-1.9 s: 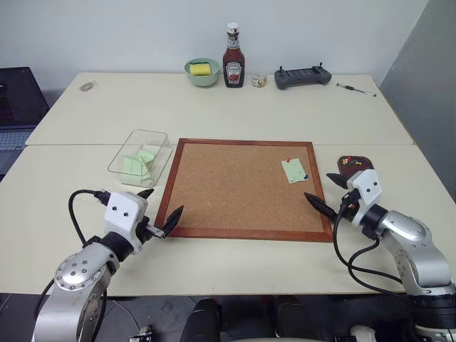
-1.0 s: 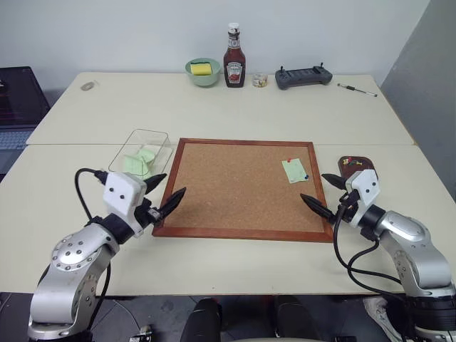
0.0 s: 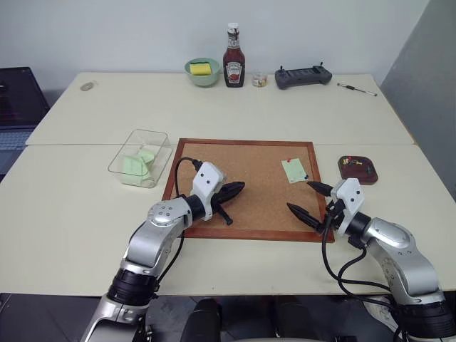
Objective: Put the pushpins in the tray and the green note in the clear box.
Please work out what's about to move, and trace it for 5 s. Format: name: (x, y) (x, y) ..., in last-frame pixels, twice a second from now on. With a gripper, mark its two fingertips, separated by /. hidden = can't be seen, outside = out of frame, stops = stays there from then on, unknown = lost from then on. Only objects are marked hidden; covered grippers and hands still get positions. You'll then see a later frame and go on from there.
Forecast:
red pushpin: (289, 160) (291, 161) (291, 161) (291, 161) (291, 159) (291, 155) (316, 145) hidden hidden hidden hidden
left gripper: (244, 183)/(244, 185) (251, 186)/(251, 188) stops
right gripper: (286, 203)/(307, 182) (284, 177)/(306, 160) (281, 164)/(299, 151) (286, 161)/(293, 155) (288, 159)/(292, 156) (289, 155)/(290, 152) (314, 146)/(316, 143) (344, 162)/(346, 159) (352, 169)/(358, 164) (341, 174)/(350, 166) (325, 177)/(331, 171)

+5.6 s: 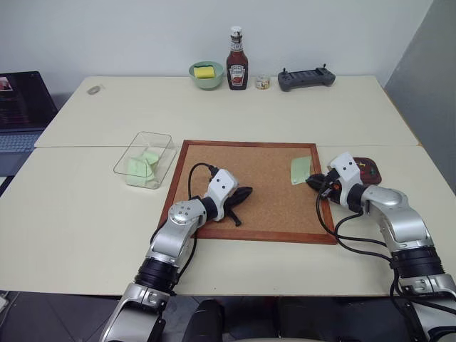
blue pushpin: (309, 179) (309, 176) (308, 172) (318, 167) hidden hidden (352, 168) hidden (351, 168) (351, 168) hidden
right gripper: (306, 181)/(309, 177) (306, 176)/(308, 174) (306, 172)/(307, 170) (316, 167)/(317, 165) (345, 167)/(347, 165) (350, 171)/(359, 162) (334, 182)/(350, 170) (297, 197)/(310, 182) (292, 187)/(302, 177) (292, 183)/(294, 181) (294, 176)/(295, 173)

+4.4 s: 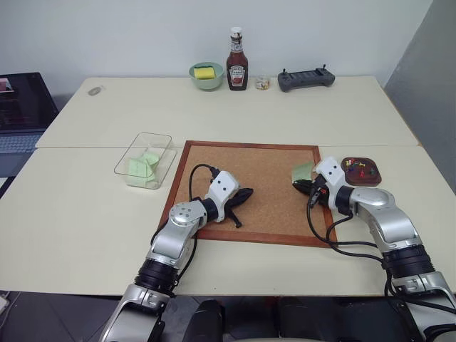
white pushpin: (294, 184) (296, 176) (289, 179) (281, 182) (278, 182) (277, 183) (275, 182) (280, 170) (284, 164) hidden hidden
green paper note: (303, 173) (306, 167) (300, 169) (291, 172) (288, 172) (287, 172) (283, 170) (277, 168) (273, 170) (263, 167) (261, 167)
left gripper: (253, 189)/(253, 191) (252, 188)/(253, 191) (256, 180)/(264, 191) (266, 163)/(281, 179) (277, 153)/(292, 168) (283, 159)/(295, 168) (285, 166)/(290, 170) (278, 167)/(278, 170) (277, 164)/(278, 166) (267, 160)/(268, 162) (266, 160)/(266, 162)
right gripper: (292, 185)/(294, 182) (294, 177)/(295, 175) (287, 180)/(288, 177) (278, 183)/(280, 181) (276, 183)/(277, 180) (274, 184)/(276, 181) (273, 183)/(275, 180) (277, 171)/(279, 168) (291, 166)/(292, 163) (338, 167)/(340, 164) (346, 170)/(355, 161)

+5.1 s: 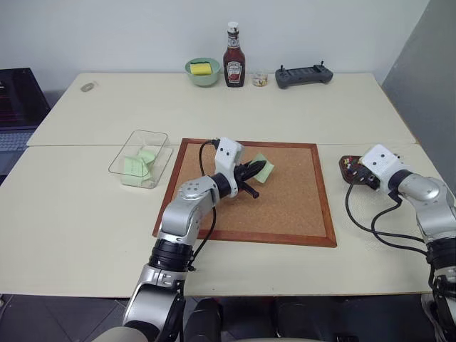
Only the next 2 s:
green paper note: (261, 167) (213, 138) (170, 140) (150, 150) (142, 154)
left gripper: (266, 160)/(266, 162) (217, 129)/(217, 131) (163, 127)/(172, 130) (129, 130)/(150, 135) (114, 128)/(142, 135)
right gripper: (346, 171)/(357, 160) (289, 170)/(304, 141) (258, 177)/(269, 146) (240, 181)/(250, 149) (232, 183)/(242, 150)

